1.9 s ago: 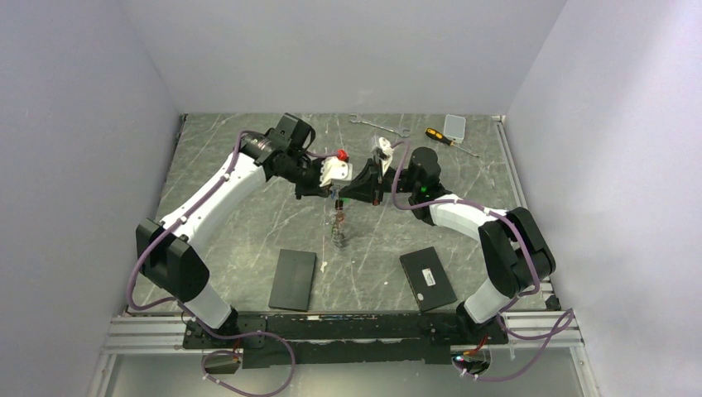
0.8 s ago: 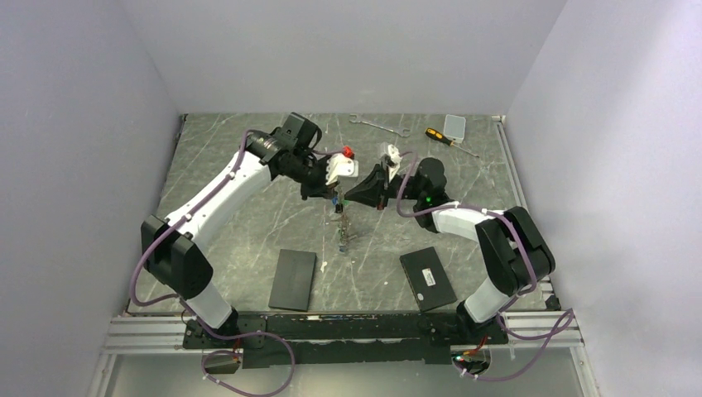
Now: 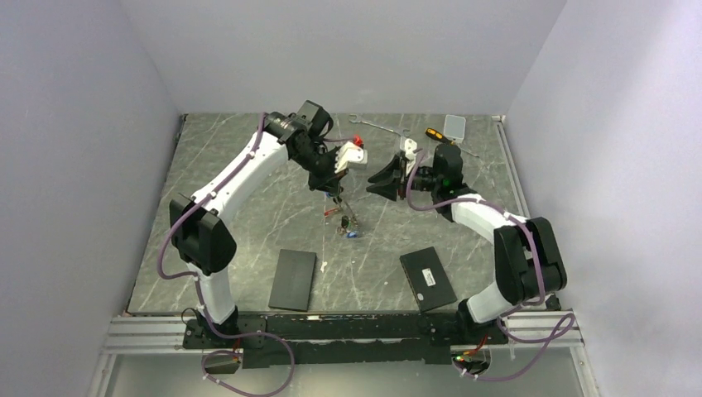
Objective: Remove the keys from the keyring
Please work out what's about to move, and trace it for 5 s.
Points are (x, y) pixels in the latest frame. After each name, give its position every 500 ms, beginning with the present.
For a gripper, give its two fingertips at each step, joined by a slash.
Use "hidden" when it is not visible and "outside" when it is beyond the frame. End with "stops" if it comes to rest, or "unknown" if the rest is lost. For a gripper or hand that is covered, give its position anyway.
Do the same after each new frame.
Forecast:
large keyring with coloured key tags: (343, 214) (350, 215) (352, 221) (354, 222) (356, 221) (356, 221) (356, 222) (355, 221) (355, 217) (355, 211) (355, 204)
key with black tag: (336, 201) (342, 204) (348, 208) (345, 210) (341, 211) (340, 213) (339, 214) (338, 213) (339, 209) (340, 201) (344, 193)
robot's left gripper: (339, 194)/(339, 194) (348, 194)/(348, 194) (352, 199)/(352, 199) (353, 199)/(353, 199) (353, 200)/(353, 200) (353, 201)/(353, 201) (352, 202)/(352, 202) (351, 201)/(351, 201) (346, 198)/(346, 198) (346, 196)/(346, 196) (344, 186)/(345, 192)
robot's right gripper: (366, 189)/(367, 181) (362, 199)/(361, 186) (357, 208)/(356, 196) (358, 206)/(357, 196) (361, 200)/(359, 188) (356, 204)/(354, 192) (356, 205)/(353, 192) (355, 203)/(354, 198) (357, 195)/(357, 194) (356, 181)/(356, 181) (355, 179)/(355, 179)

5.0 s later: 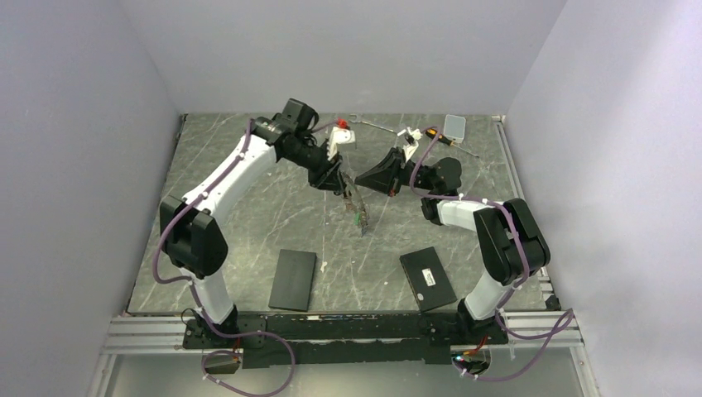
large keyring with coloured key tags: (354, 203) (352, 199) (352, 200) (352, 197) (351, 196) (351, 197) (350, 197) (350, 196) (349, 201) (351, 210) (353, 222)
key with black tag: (344, 192) (346, 188) (349, 184) (350, 179) (349, 177) (348, 177) (348, 178) (349, 178) (350, 184) (353, 195) (358, 205)
robot's left gripper: (342, 184)/(343, 190) (338, 164)/(339, 171) (346, 168)/(347, 170) (351, 166)/(351, 167) (348, 160)/(348, 161) (351, 164)/(351, 164) (352, 165)/(352, 165) (354, 167)/(354, 168) (352, 174)/(352, 174) (348, 182)/(348, 182) (352, 194)/(352, 194)
robot's right gripper: (355, 179)/(355, 179) (356, 174)/(356, 174) (356, 169)/(356, 169) (356, 167)/(356, 167) (356, 166)/(356, 166) (355, 166)/(355, 166) (355, 166)/(355, 166) (356, 166)/(356, 166) (360, 172)/(361, 169) (364, 173)/(365, 163) (359, 193)/(358, 184)

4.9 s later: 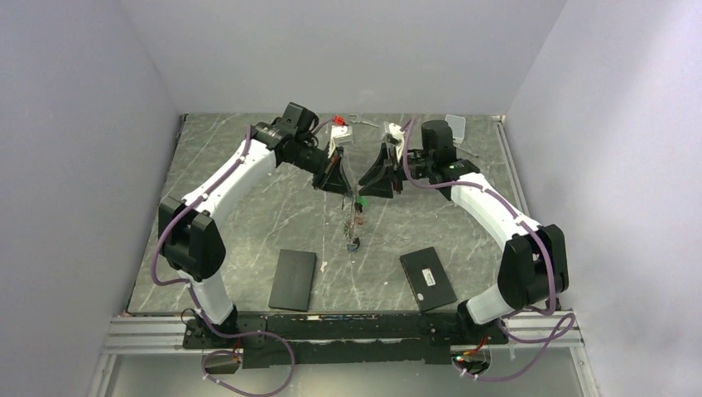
large keyring with coloured key tags: (353, 222) (354, 223) (354, 223) (352, 212) (365, 198) (386, 196) (398, 197) (396, 192) stops
key with black tag: (358, 205) (360, 205) (360, 206) (360, 197) (350, 201) (343, 209) (343, 209) (343, 209) (343, 209) (342, 207) (336, 197)
robot's left gripper: (352, 194)/(352, 194) (354, 196)/(354, 196) (353, 197)/(353, 197) (349, 182)/(349, 187) (340, 174)/(342, 182) (330, 164)/(337, 176) (325, 161)/(334, 172) (324, 174)/(335, 185) (337, 199)/(348, 213) (336, 201)/(346, 211) (324, 186)/(334, 194)
robot's right gripper: (359, 192)/(359, 183) (356, 192)/(356, 187) (354, 193)/(354, 193) (356, 181)/(356, 180) (366, 168)/(366, 168) (401, 155)/(401, 155) (405, 173)/(405, 173) (398, 160)/(398, 160) (392, 156)/(395, 156) (396, 155)/(404, 154) (409, 160)/(416, 159)

